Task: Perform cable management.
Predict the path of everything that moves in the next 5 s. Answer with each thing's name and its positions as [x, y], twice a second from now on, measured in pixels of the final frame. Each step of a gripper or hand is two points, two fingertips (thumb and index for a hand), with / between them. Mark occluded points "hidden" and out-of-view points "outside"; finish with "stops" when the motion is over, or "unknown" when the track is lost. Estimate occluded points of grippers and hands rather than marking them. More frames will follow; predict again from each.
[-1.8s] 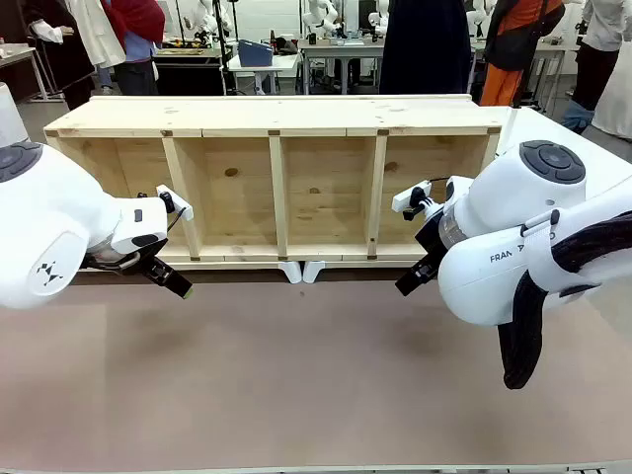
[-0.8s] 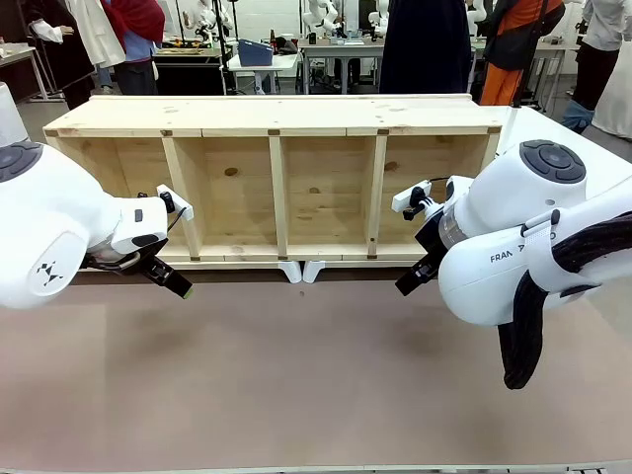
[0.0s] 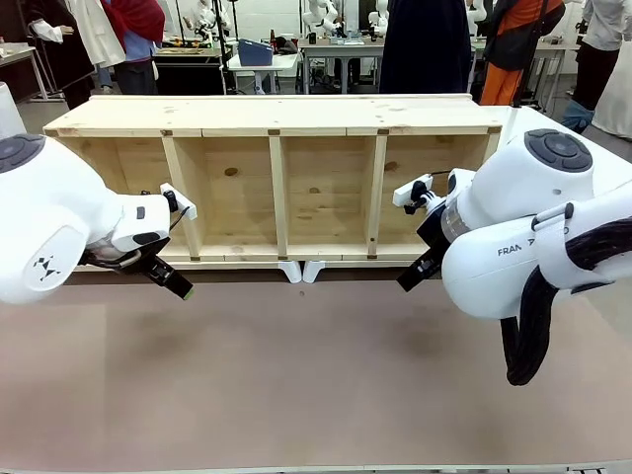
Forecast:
black power cable with plug: hidden hidden hidden [536, 168] [536, 168] [536, 168] [536, 168] [536, 168] [525, 171] [459, 95] [398, 18]
human hand: outside outside outside [523, 184]/[538, 193] [525, 184]/[539, 193] [525, 184]/[539, 193] [525, 184]/[539, 193] [507, 167]/[508, 179] [496, 129]/[499, 137] [439, 68]/[440, 69] [368, 42]/[364, 43]
robot's left gripper: [192, 295]/[160, 273] [177, 261]/[142, 237] [122, 225]/[80, 199] [6, 196]/outside outside stops
robot's right gripper: [437, 262]/[404, 285] [457, 230]/[419, 255] [503, 197]/[458, 222] [565, 167]/[509, 191] [612, 150]/[544, 170] stops

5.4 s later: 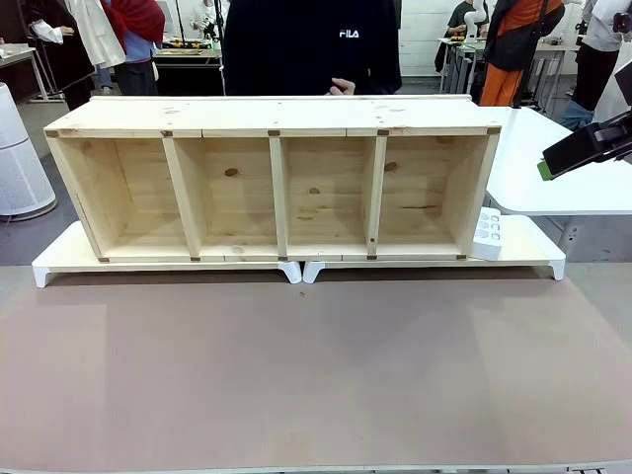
black power cable with plug: hidden [355, 87] hidden hidden hidden hidden hidden hidden [205, 285] [198, 302] [188, 319]
human hand: [333, 80]/[331, 90] [321, 73]/[322, 81] outside outside outside outside outside outside outside outside outside

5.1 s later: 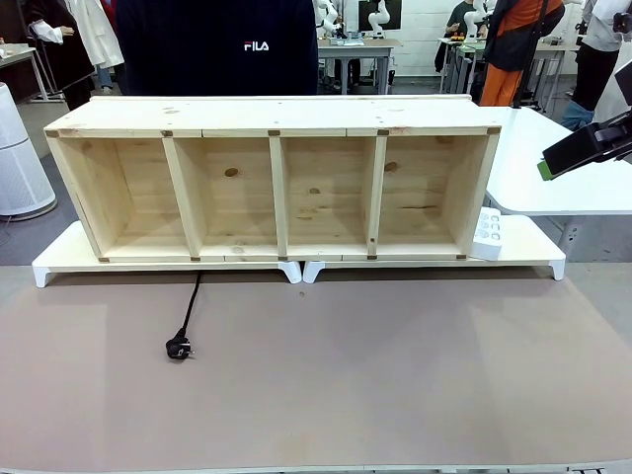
black power cable with plug: [187, 322] [188, 324] [190, 328] [195, 333] stops
robot's right gripper: [613, 152]/[545, 171] [613, 152]/[545, 171] [613, 152]/[545, 171] [613, 152]/[545, 171] [613, 152]/[545, 171] [613, 152]/[545, 171] [602, 156]/[535, 176] [509, 167]/[449, 193] [405, 182]/[348, 206] [323, 219]/[263, 231] [277, 253]/[215, 258]

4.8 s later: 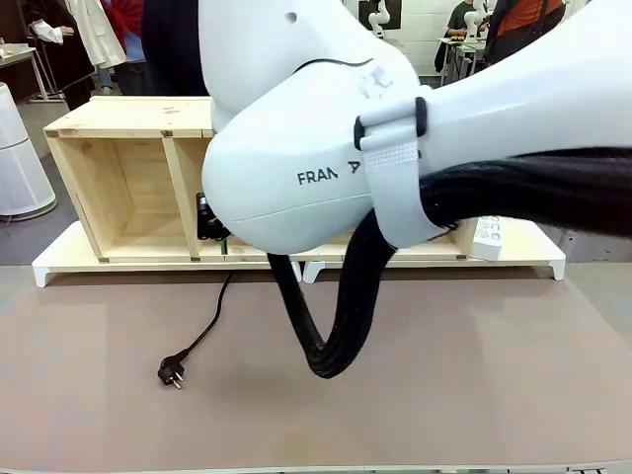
robot's right gripper: [287, 245]/[225, 250] [276, 253]/[214, 257] [277, 251]/[215, 255] [268, 254]/[206, 256] [220, 296]/[159, 291] [205, 328]/[150, 321] [214, 339]/[165, 329] [213, 350]/[165, 342] [211, 356]/[163, 350] [211, 358]/[169, 357] [203, 353]/[161, 352]

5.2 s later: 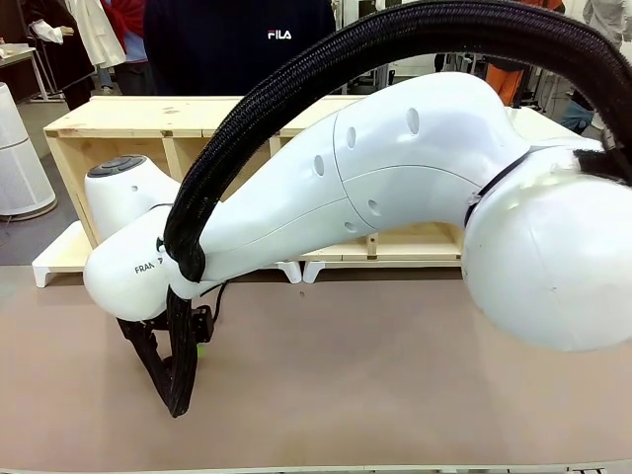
robot's right gripper: [197, 355]/[156, 352] [195, 361]/[154, 356] [193, 364]/[172, 362] [186, 360]/[179, 359] [185, 359]/[181, 358] [187, 359]/[179, 359] [186, 360]/[178, 360] [186, 360]/[178, 360] [186, 360]/[178, 360] [185, 360]/[178, 360] [184, 351]/[176, 351]

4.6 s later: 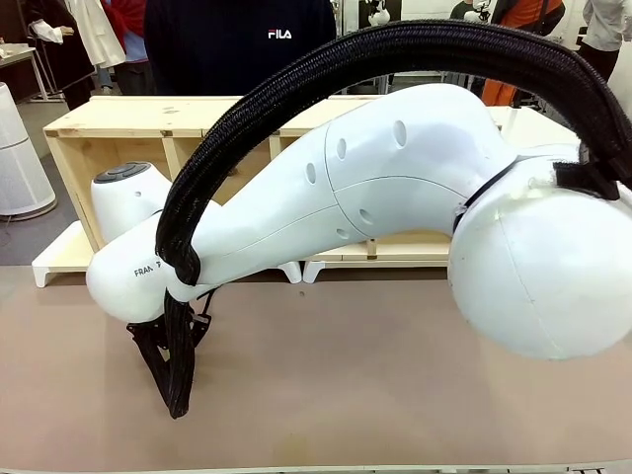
black power cable with plug: [196, 333] [194, 326] [217, 321] [260, 315] [303, 310] [325, 302] [326, 301] [334, 302] [367, 307] [393, 295] [415, 272]
robot's right gripper: [185, 360]/[177, 360] [186, 350]/[178, 349] [219, 353]/[211, 352] [272, 337]/[263, 336] [325, 338]/[316, 337] [361, 329]/[353, 327] [361, 328]/[353, 326] [362, 328]/[354, 325] [405, 345]/[396, 343] [490, 337]/[481, 334] [559, 308]/[550, 303]

